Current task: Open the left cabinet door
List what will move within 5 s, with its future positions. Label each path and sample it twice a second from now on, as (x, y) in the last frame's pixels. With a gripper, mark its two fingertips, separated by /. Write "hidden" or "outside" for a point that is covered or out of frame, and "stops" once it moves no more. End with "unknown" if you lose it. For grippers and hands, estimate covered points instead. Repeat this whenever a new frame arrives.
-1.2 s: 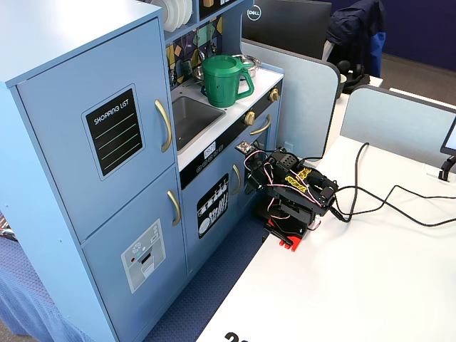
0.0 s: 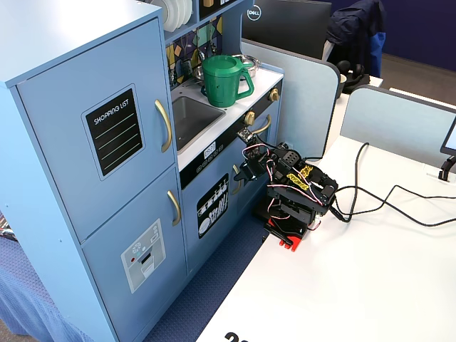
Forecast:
blue cabinet door with shopping list: (106, 128) (106, 128) (106, 128) (106, 128) (106, 128) (106, 128) (107, 128) (110, 129) (113, 130) (119, 133) (120, 134)
black robot gripper: (234, 178)/(236, 180) (230, 169)/(232, 171) (222, 156)/(224, 159) (208, 142)/(209, 147) (197, 130)/(195, 142) (183, 134)/(182, 147) (172, 136)/(172, 151) (168, 137)/(168, 153) (166, 139)/(166, 156) (172, 149)/(173, 166) (182, 158)/(185, 176)

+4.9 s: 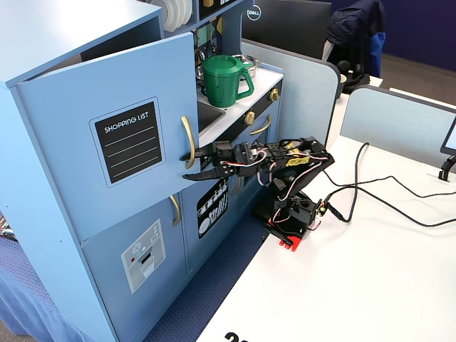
blue cabinet door with shopping list: (120, 134) (120, 133) (120, 133) (120, 133) (121, 135) (125, 138) (128, 142) (132, 147) stops
black robot gripper: (180, 159)/(182, 176) (192, 149)/(194, 166) (197, 135)/(198, 150) (185, 131)/(184, 144) (173, 137)/(173, 152) (175, 147)/(176, 163) (181, 158)/(183, 174) (186, 168)/(189, 185) (195, 145)/(197, 161) (216, 155)/(217, 159) (233, 187)/(235, 190)

